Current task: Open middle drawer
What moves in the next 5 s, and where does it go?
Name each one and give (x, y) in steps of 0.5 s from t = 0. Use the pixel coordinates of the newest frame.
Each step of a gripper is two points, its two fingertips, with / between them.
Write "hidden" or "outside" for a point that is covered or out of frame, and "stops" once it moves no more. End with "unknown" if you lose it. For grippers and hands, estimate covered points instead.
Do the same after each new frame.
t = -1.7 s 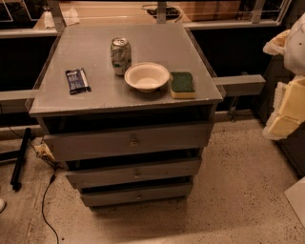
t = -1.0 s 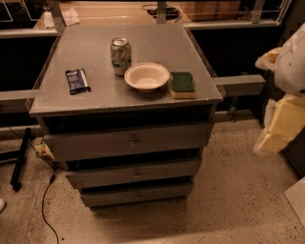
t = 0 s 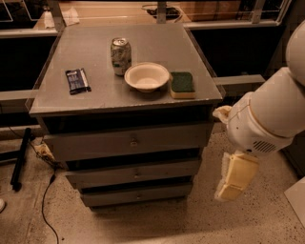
robot gripper: (220, 197)/(215, 113) (205, 217)/(204, 134) (193, 225)/(194, 147) (184, 227)/(187, 155) (177, 229)/(181, 161) (172, 221)/(178, 162) (168, 225)/(175, 167) (160, 220)/(169, 168) (153, 212)/(164, 165) (153, 213)/(165, 167) (152, 209)/(165, 165)

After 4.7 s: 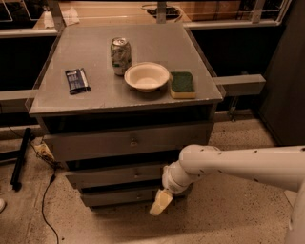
robot gripper: (153, 213)/(165, 167) (152, 207)/(165, 164) (151, 202)/(166, 161) (150, 197)/(166, 159) (148, 194)/(164, 157) (147, 194)/(162, 158) (146, 198)/(161, 161) (147, 200)/(161, 162) (148, 203)/(162, 164) (151, 223)/(163, 177) (152, 229)/(163, 180)

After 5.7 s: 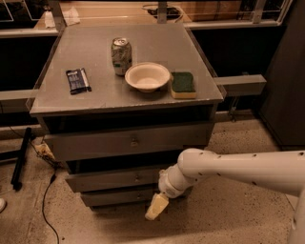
robot gripper: (149, 218)/(161, 172) (147, 205)/(159, 163) (145, 193)/(157, 155) (145, 193)/(156, 157) (148, 199)/(158, 163) (150, 202)/(160, 166) (155, 209)/(165, 170) (160, 215)/(170, 174) (159, 214)/(169, 173) (158, 212)/(169, 172) (155, 208)/(166, 168)

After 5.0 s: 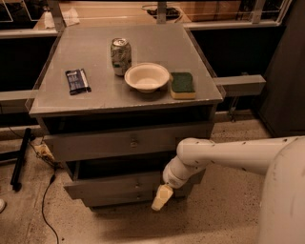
robot gripper: (155, 208)/(166, 168) (153, 204)/(164, 165) (151, 200)/(162, 162) (151, 203)/(161, 166) (152, 205)/(161, 168) (152, 206)/(161, 169) (152, 208)/(162, 171) (154, 213)/(164, 174) (155, 215)/(165, 176) (156, 219)/(166, 178) (157, 218)/(168, 177)

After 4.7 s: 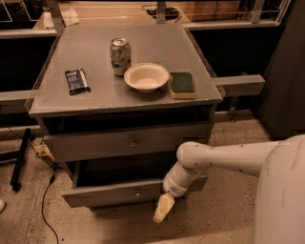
robot gripper: (157, 221)/(167, 180) (157, 216)/(168, 176) (157, 213)/(168, 173) (157, 209)/(168, 170) (157, 205)/(167, 167) (162, 211)/(170, 173) (163, 212)/(171, 174) (163, 212)/(172, 174) stops

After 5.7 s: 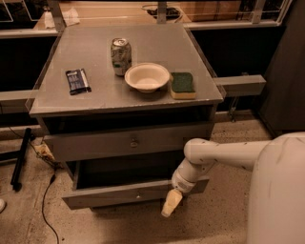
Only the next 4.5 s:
robot gripper: (165, 215)/(175, 176) (166, 213)/(176, 175) (169, 216)/(179, 176) (171, 217)/(181, 177) (172, 218)/(182, 178) (172, 214)/(183, 175) (171, 212)/(182, 172) (167, 209)/(178, 171) (164, 207)/(173, 169) (164, 204)/(174, 170)

